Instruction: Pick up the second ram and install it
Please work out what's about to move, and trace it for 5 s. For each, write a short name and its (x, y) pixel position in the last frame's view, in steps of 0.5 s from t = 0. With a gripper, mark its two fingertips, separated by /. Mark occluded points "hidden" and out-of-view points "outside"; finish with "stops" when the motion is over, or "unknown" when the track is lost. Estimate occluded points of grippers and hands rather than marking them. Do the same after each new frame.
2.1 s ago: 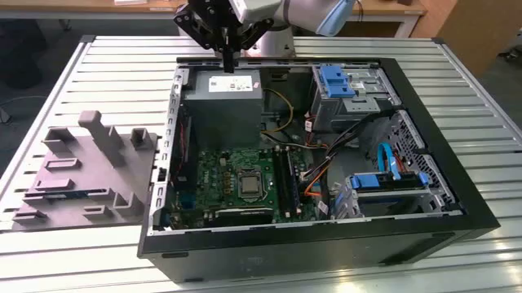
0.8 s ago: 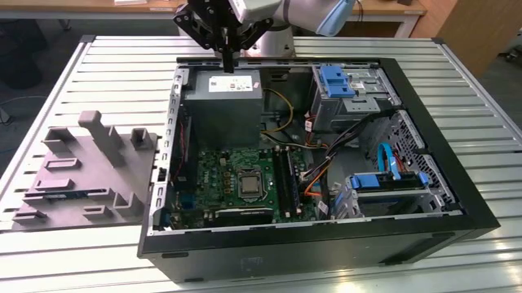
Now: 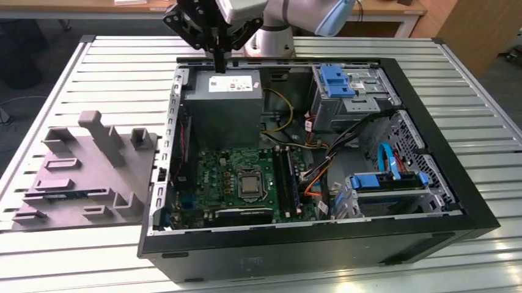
gripper: (223, 77)/(223, 77) (216, 77)/(215, 77) (206, 77)/(206, 77) (197, 78)/(196, 78) (188, 78)/(188, 78) (180, 79)/(180, 79) (171, 80)/(171, 80) (164, 80)/(164, 80) (158, 80)/(158, 81) (153, 81)/(153, 81) (150, 83)/(149, 83)

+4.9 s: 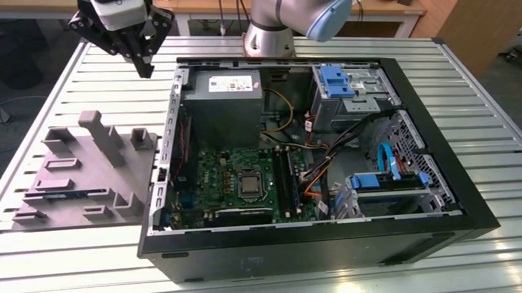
gripper: (150, 83)/(150, 83) (149, 86)/(148, 86) (148, 88)/(147, 88) (147, 92)/(146, 92) (143, 95)/(143, 95) (138, 99)/(137, 99) (133, 101)/(133, 101) (129, 105)/(129, 105) (126, 108)/(125, 108) (122, 113)/(122, 113) (118, 118)/(118, 118)

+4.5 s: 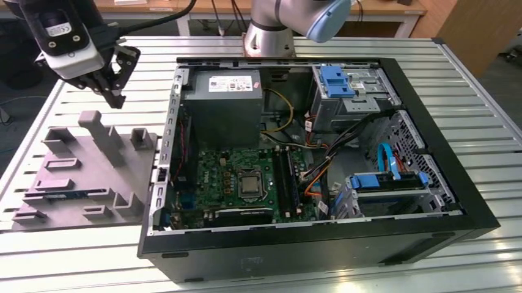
gripper: (122, 113)/(122, 113) (118, 118)/(118, 118) (114, 123)/(114, 123) (109, 128)/(109, 128) (104, 133)/(104, 133) (98, 137)/(98, 137) (93, 141)/(92, 141) (87, 145)/(86, 145) (81, 148)/(80, 148) (76, 152)/(75, 152) (72, 156)/(71, 156)

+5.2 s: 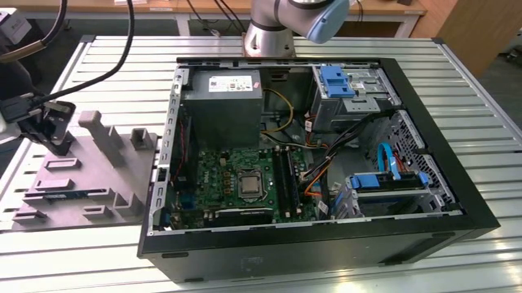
gripper: (70, 158)/(70, 158) (67, 162)/(67, 162) (63, 166)/(62, 166) (58, 170)/(58, 170) (54, 173)/(54, 173) stops

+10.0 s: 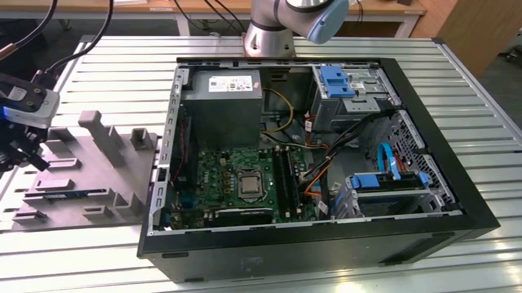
gripper: (49, 173)/(48, 174) (48, 174)/(48, 174) (48, 175)/(48, 175) (47, 175)/(47, 176) (47, 176)/(47, 176) (46, 177)/(46, 177) (50, 177)/(49, 178) (52, 177)/(52, 178) (52, 179)/(51, 179) (52, 183)/(52, 183) (54, 185)/(54, 185)

